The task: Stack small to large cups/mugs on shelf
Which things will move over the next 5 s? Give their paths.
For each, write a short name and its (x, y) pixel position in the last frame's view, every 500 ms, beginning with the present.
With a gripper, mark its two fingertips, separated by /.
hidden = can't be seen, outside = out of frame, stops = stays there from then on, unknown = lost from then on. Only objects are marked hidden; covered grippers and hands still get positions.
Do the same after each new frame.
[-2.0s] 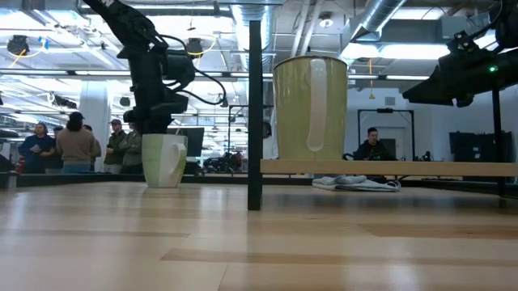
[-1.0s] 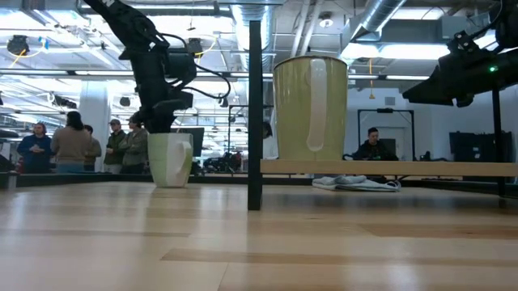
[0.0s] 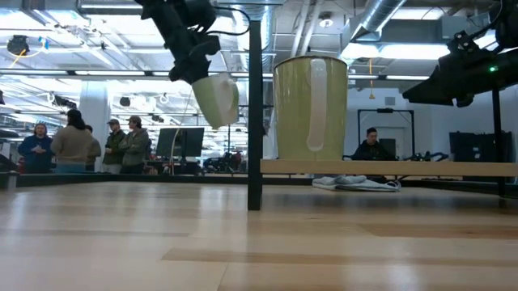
green and white mug: (217, 100) (232, 103) (254, 118) (276, 134) (298, 150) (301, 158) stops
robot's left gripper: (210, 96)/(210, 96) (225, 100)/(225, 100) (256, 108)/(256, 108) (278, 124)/(278, 124) (290, 141)/(290, 141) (295, 150)/(295, 150) (295, 150)/(295, 150) (295, 150)/(296, 150) (294, 150)/(296, 149) (294, 147)/(296, 146) (293, 132)/(296, 131)

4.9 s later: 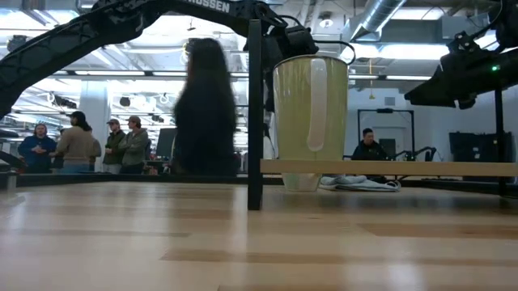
robot's left gripper: (296, 132)/(299, 130) (294, 113)/(296, 111) (279, 33)/(282, 29) (253, 13)/(256, 9) (210, 47)/(213, 44) (181, 82)/(183, 79) (159, 93)/(162, 90) (155, 94)/(157, 91) (154, 100)/(156, 97) (153, 106)/(155, 103) (153, 106)/(155, 103)
robot's right gripper: (405, 103)/(411, 107) (405, 103)/(411, 107) (406, 104)/(412, 109) (406, 104)/(412, 109) (405, 102)/(411, 107) (405, 102)/(412, 108) (405, 102)/(412, 108) (403, 96)/(409, 104) (390, 85)/(396, 94) (357, 62)/(361, 72) (325, 62)/(328, 72)

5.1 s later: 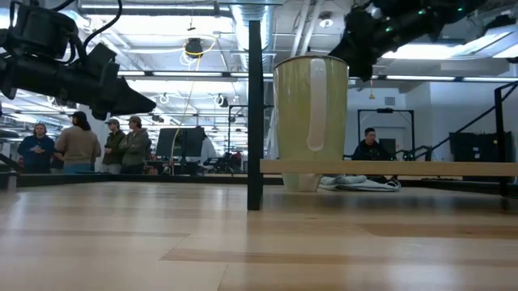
robot's right gripper: (319, 65)/(323, 75) (300, 81)/(304, 89) (306, 121)/(310, 127) (307, 131)/(313, 135) (307, 131)/(313, 135) (308, 133)/(314, 136) (310, 134)/(316, 137) (309, 134)/(316, 137) (311, 135)/(318, 139) (307, 149)/(315, 151) (300, 150)/(308, 152)

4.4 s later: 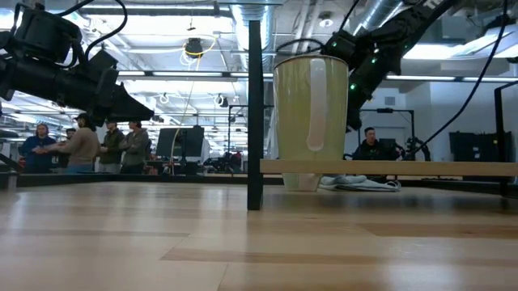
green and white mug: (301, 162) (301, 161) (300, 161) (300, 161) (315, 149) (342, 129) (362, 123) (383, 117) (398, 112) (410, 116) (417, 116)
robot's right gripper: (309, 142)/(317, 145) (301, 152)/(309, 154) (302, 150)/(305, 151) (303, 150)/(304, 150) (316, 136)/(317, 136) (338, 116)/(338, 116) (360, 106)/(361, 106) (373, 101)/(373, 102) (386, 99)/(386, 100) (398, 106)/(398, 106) (404, 105)/(404, 105)

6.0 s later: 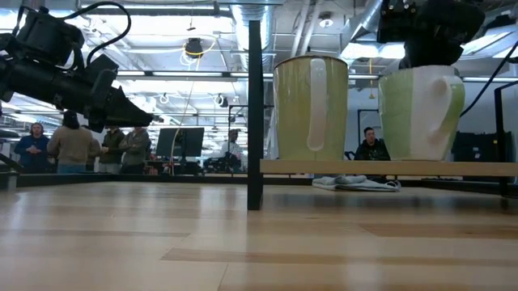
robot's right gripper: (401, 105)/(401, 105) (403, 110)/(403, 111) (399, 113)/(399, 114) (400, 112)/(399, 113) (398, 111)/(397, 113) (397, 109)/(395, 113) (397, 108)/(395, 114) (401, 106)/(397, 115) (399, 101)/(394, 109) (395, 76)/(390, 86) (401, 59)/(398, 71)

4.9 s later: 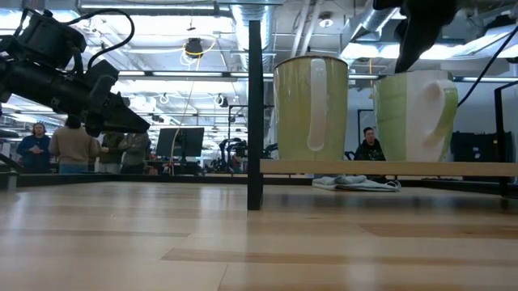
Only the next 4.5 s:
robot's right gripper: (401, 64)/(396, 75) (424, 42)/(430, 58) outside/(504, 19) outside outside outside outside outside outside outside

